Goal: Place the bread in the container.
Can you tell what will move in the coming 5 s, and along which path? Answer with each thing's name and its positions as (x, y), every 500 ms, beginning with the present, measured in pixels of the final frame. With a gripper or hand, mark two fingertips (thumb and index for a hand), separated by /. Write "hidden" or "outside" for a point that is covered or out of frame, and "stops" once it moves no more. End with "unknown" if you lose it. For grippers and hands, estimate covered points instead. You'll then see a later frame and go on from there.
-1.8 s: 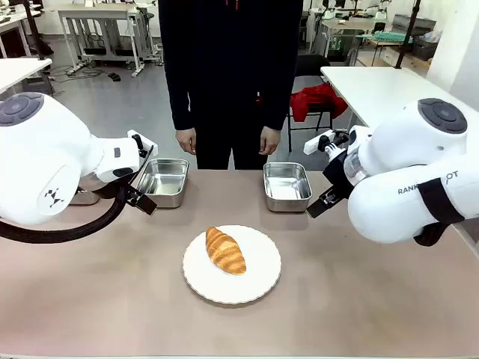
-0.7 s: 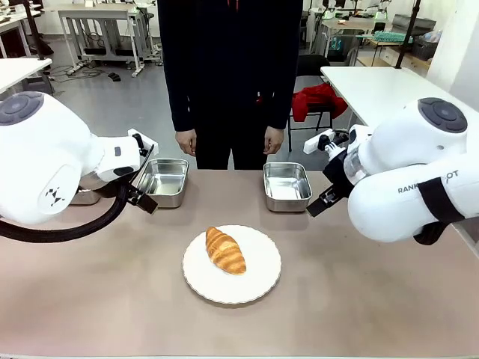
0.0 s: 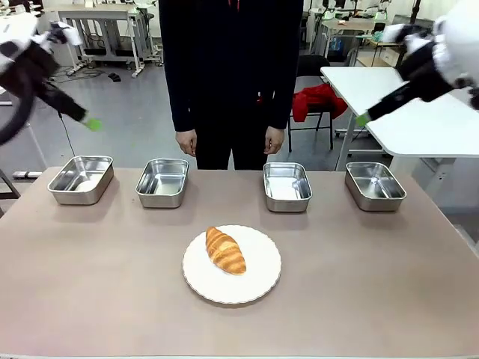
robot's left gripper: (95, 129)/(80, 116) (69, 134)/(63, 116) (34, 112)/(35, 100) outside outside outside outside stops
robot's right gripper: (379, 112)/(358, 123) (394, 121)/(377, 131) (419, 109)/(402, 118) outside/(472, 110) outside outside/(478, 108) stops

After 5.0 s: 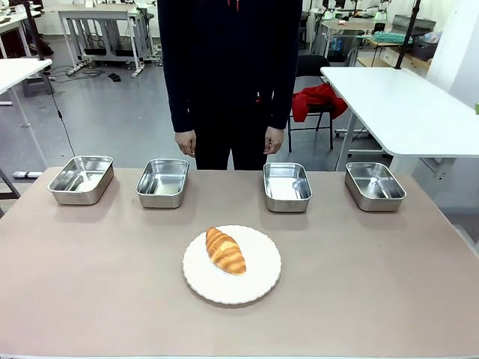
hand on the left: (193, 151)/(193, 156) (193, 151)/(193, 156) (193, 151)/(193, 156) (158, 148)/(152, 156) (119, 146)/(105, 156) (115, 145)/(97, 156) stops
hand on the right: (266, 148)/(265, 153) (266, 148)/(265, 153) (266, 148)/(265, 153) (266, 148)/(265, 154) (268, 148)/(266, 153) (273, 147)/(271, 153) (280, 148)/(278, 153) (287, 148)/(285, 153) (272, 149)/(270, 154) (264, 150)/(262, 155) (264, 150)/(262, 155)
robot's left gripper: outside outside outside outside outside outside outside outside (21, 84)/(18, 82) (121, 139)/(96, 138) (157, 194)/(126, 194)

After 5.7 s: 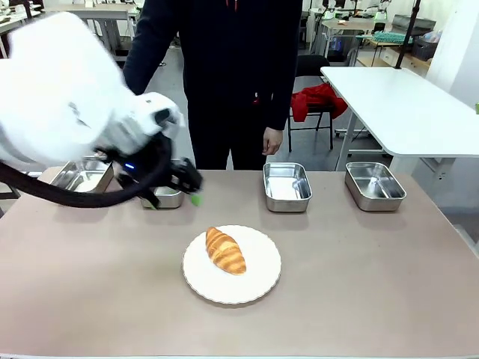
croissant: (225, 251) (225, 251) (225, 251) (225, 251) (225, 250) (226, 250) (226, 250) (197, 227) (161, 198) (131, 174) (121, 171)
robot's left gripper: (193, 201)/(156, 203) (235, 230)/(194, 239) (240, 237)/(201, 248) (239, 236)/(202, 248) (241, 240)/(205, 253) (242, 250)/(208, 262) (238, 252)/(212, 261) (234, 253)/(215, 259) (216, 209)/(197, 213) (137, 176)/(119, 176) (134, 174)/(117, 174)

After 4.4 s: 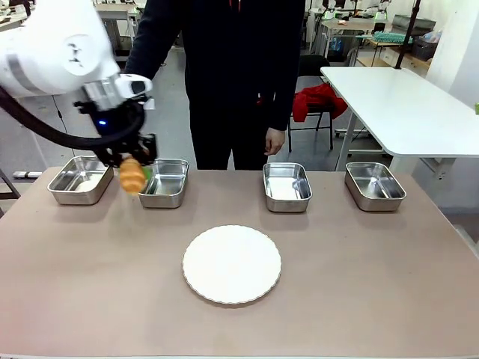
croissant: (132, 174) (123, 172) (107, 158) (80, 157) (80, 167) (82, 170) (85, 175) (88, 181) stops
hand on the left: (115, 144)/(98, 156) (115, 144)/(98, 156) (115, 144)/(98, 156) (115, 144)/(98, 156) (115, 144)/(98, 156) (115, 144)/(98, 156) (115, 144)/(98, 156) (116, 145)/(100, 155) (121, 147)/(105, 155) (147, 150)/(136, 154) (192, 144)/(190, 148)
robot's left gripper: (150, 179)/(132, 180) (131, 173)/(115, 173) (118, 159)/(102, 159) (92, 160)/(80, 160) (92, 172)/(80, 170) (93, 173)/(77, 169) (97, 170)/(76, 165) (97, 171)/(76, 166) (94, 162)/(71, 159) (71, 148)/(41, 148) (52, 168)/(20, 168)

